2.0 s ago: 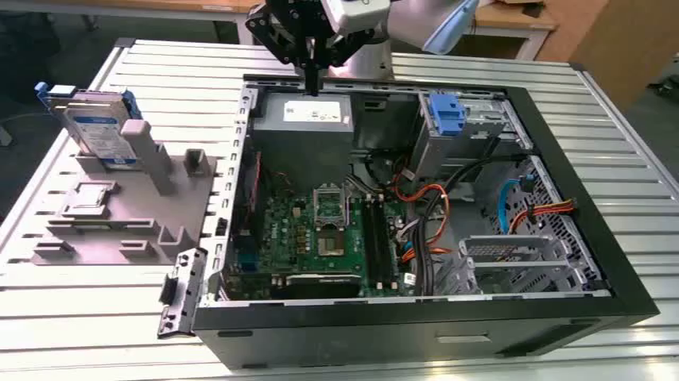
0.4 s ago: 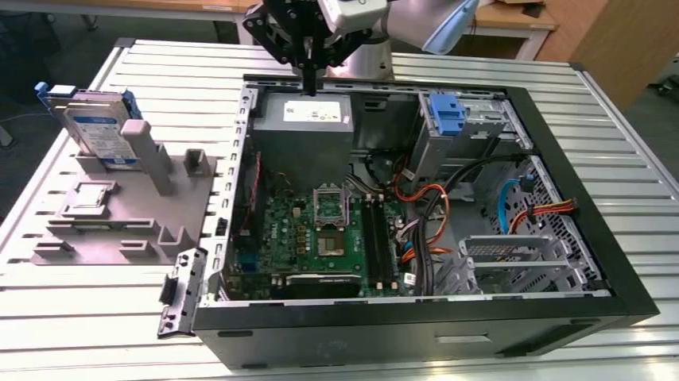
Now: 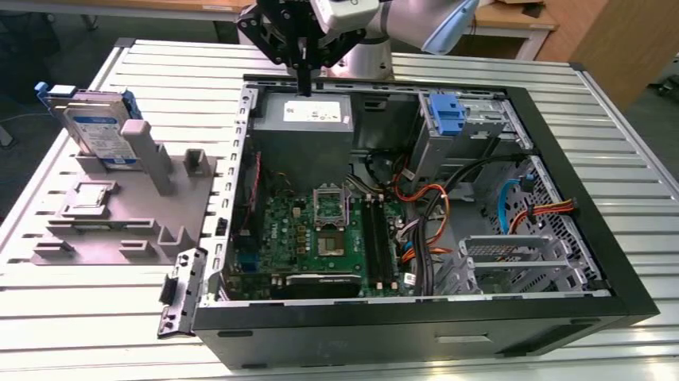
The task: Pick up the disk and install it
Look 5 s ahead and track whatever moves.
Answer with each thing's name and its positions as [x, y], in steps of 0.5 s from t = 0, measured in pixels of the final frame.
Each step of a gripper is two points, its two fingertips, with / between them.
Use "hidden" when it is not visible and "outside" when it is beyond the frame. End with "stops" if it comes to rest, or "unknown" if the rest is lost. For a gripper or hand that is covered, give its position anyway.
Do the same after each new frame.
gripper: [308, 92]/[308, 92] [306, 93]/[306, 93] [305, 93]/[305, 93] [301, 93]/[301, 93] [297, 93]/[296, 93] [294, 93]/[294, 93] [292, 93]/[292, 93] [290, 93]/[290, 93] [288, 93]/[288, 93] [285, 93]/[285, 93] [282, 94]/[282, 94]

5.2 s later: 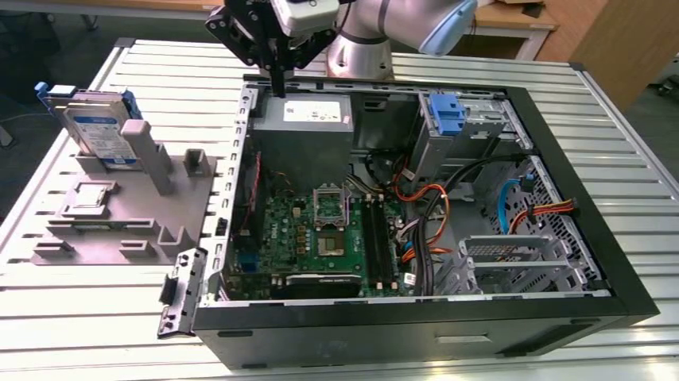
gripper: [281, 94]/[281, 94] [279, 94]/[278, 94] [276, 94]/[276, 94] [274, 94]/[273, 94] [271, 94]/[271, 94] [269, 95]/[269, 95] [267, 95]/[267, 95] [265, 95]/[265, 95] [262, 95]/[262, 95] [258, 96]/[258, 96] [255, 96]/[255, 96]

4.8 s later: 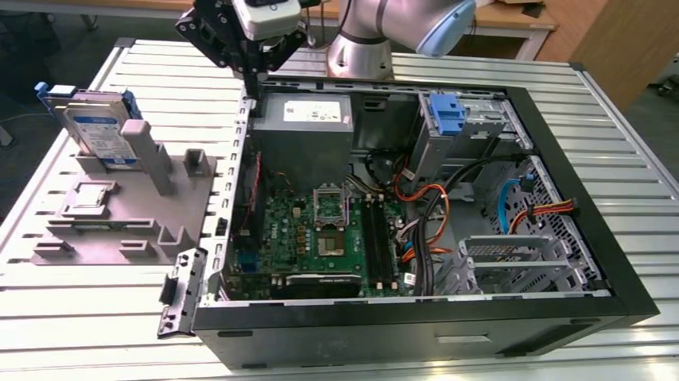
gripper: [256, 96]/[256, 96] [254, 96]/[253, 96] [252, 96]/[252, 96] [251, 96]/[251, 96] [250, 97]/[250, 97] [249, 97]/[249, 97] [248, 97]/[248, 97] [246, 97]/[246, 97] stops

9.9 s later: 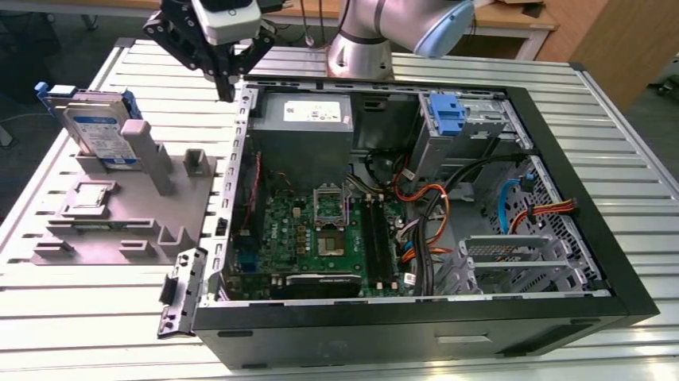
gripper: [229, 98]/[229, 98] [228, 98]/[228, 98] [226, 99]/[226, 99] [225, 99]/[225, 99] [223, 99]/[223, 99] [222, 99]/[222, 99] [221, 99]/[221, 99] [219, 99]/[219, 99] [218, 99]/[218, 99] stops

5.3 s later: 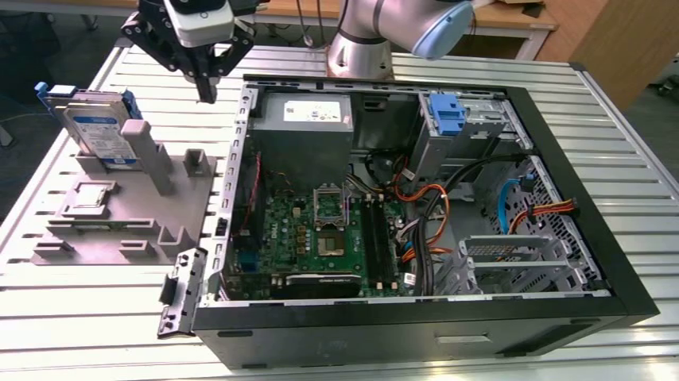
gripper: [211, 100]/[210, 100] [208, 100]/[207, 100] [205, 100]/[205, 100] [202, 100]/[202, 100] [199, 100]/[199, 100] [196, 100]/[196, 100] [193, 100]/[193, 100] [191, 100]/[190, 100] [187, 101]/[187, 100] [184, 101]/[184, 101] [182, 101]/[182, 101]

